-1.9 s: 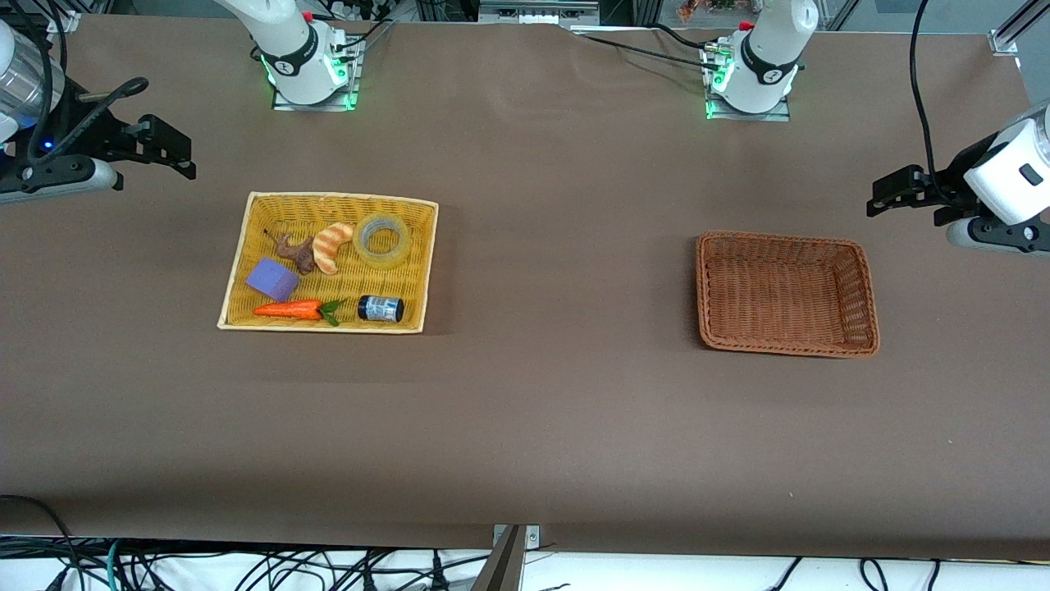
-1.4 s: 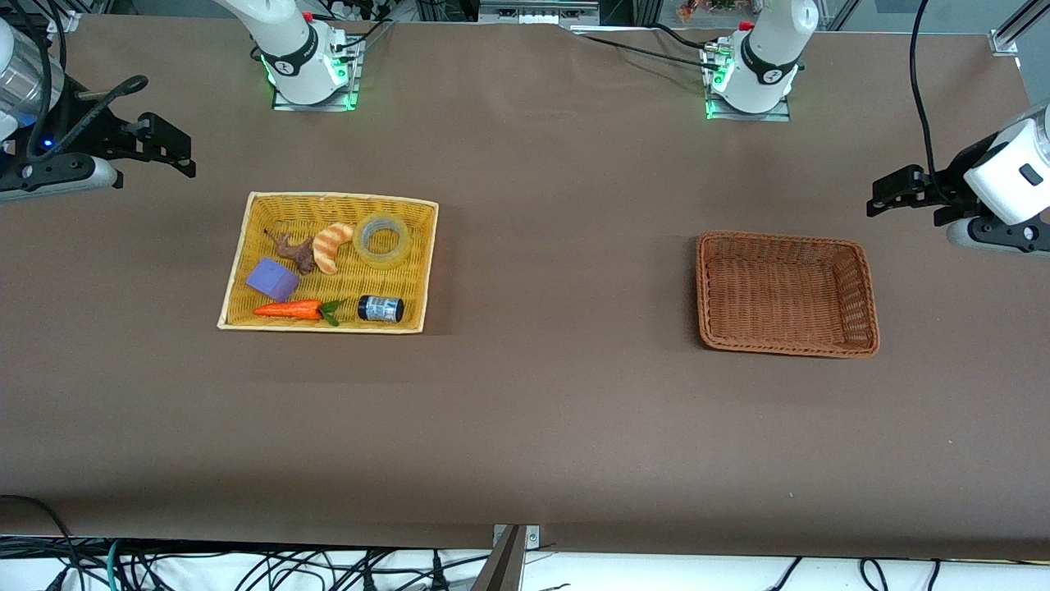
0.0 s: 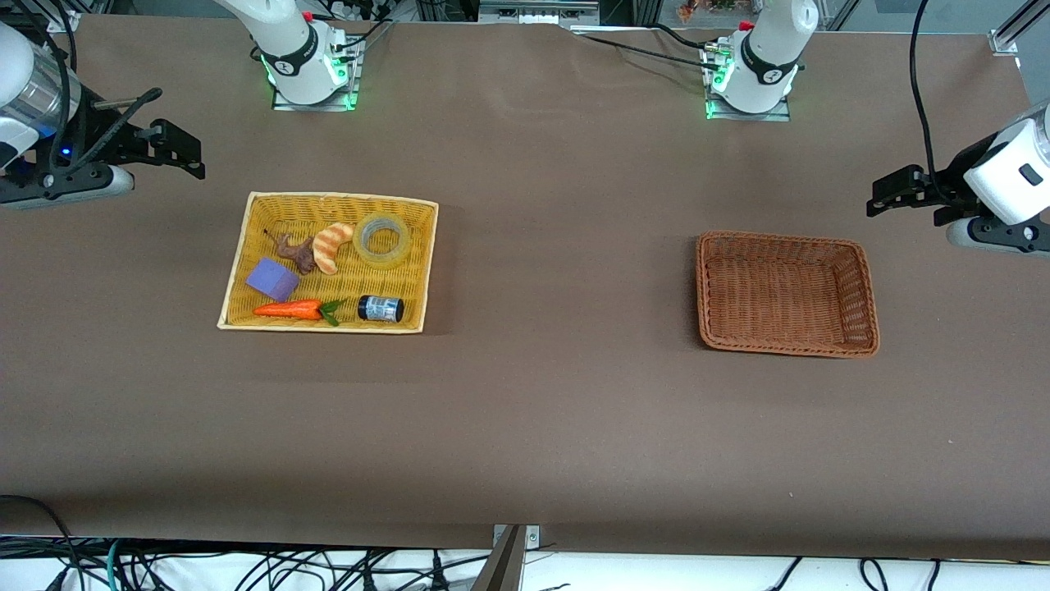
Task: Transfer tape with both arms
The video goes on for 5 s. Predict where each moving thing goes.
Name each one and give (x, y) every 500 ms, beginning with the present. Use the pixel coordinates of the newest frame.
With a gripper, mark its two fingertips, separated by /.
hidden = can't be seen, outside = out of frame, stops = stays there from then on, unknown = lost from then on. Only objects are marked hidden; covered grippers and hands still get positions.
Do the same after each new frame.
yellowish tape roll: (382, 240) (382, 240) (382, 240) (382, 240) (382, 240) (382, 242) (382, 244) (460, 247) (561, 260) (588, 273) (587, 276)
robot's left gripper: (870, 210)/(931, 219) (870, 210)/(931, 219) (869, 210)/(931, 219) (869, 210)/(931, 219) (869, 210)/(931, 219) (869, 210)/(931, 219) (869, 210)/(931, 219) (869, 210)/(931, 219) (859, 217)/(919, 226) (844, 246)/(898, 253) (780, 287)/(830, 292)
robot's right gripper: (136, 183)/(200, 174) (143, 185)/(207, 176) (251, 228)/(306, 222) (318, 243)/(363, 239) (333, 237)/(374, 233) (352, 239)/(362, 238) (345, 243)/(356, 242) (411, 245)/(422, 245) (545, 253)/(555, 254) (561, 264)/(571, 266) (534, 276)/(573, 286)

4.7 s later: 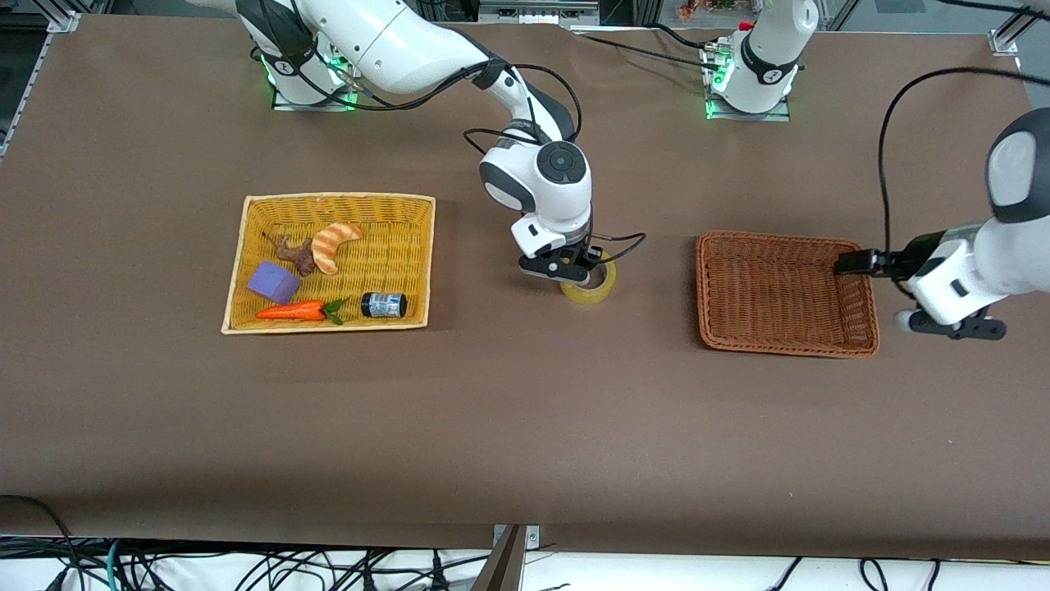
yellowish tape roll: (587, 276) (587, 276) (587, 276) (587, 276) (587, 277) (589, 281) (591, 285) (594, 289) (598, 293) (650, 292) (747, 285)
robot's left gripper: (837, 266)/(890, 272) (734, 292)/(781, 295) (640, 278)/(684, 278) (602, 257)/(646, 257) (588, 255)/(629, 253) (591, 263)/(620, 260) (600, 287)/(636, 278) (602, 287)/(629, 281) (609, 286)/(618, 284) (643, 282)/(654, 281) (775, 288)/(787, 290)
robot's right gripper: (556, 266)/(576, 270) (500, 283)/(546, 293) (379, 270)/(432, 270) (226, 239)/(286, 229) (160, 212)/(222, 200) (159, 208)/(221, 196) (154, 208)/(216, 197) (149, 206)/(211, 195) (149, 203)/(211, 193) (124, 203)/(188, 195) (124, 203)/(188, 195)

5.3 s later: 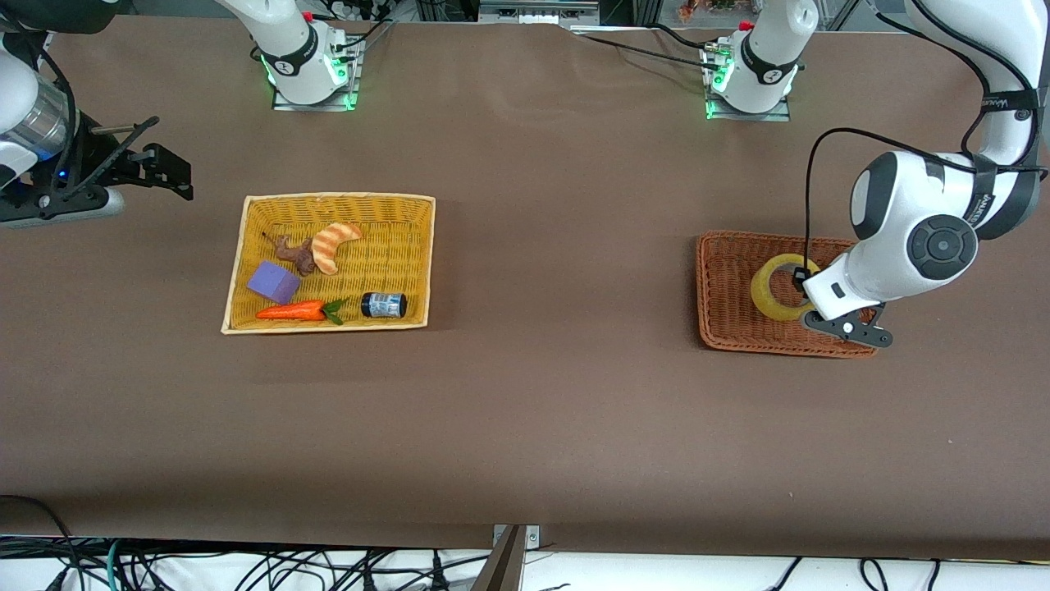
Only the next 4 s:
yellowish tape roll: (784, 287) (783, 295) (783, 309) stops
robot's left gripper: (805, 292)/(817, 296) (802, 300)/(813, 304) (803, 312)/(813, 316) (790, 310)/(827, 319) (818, 268)/(871, 274) (872, 204)/(933, 210) (871, 189)/(934, 194) stops

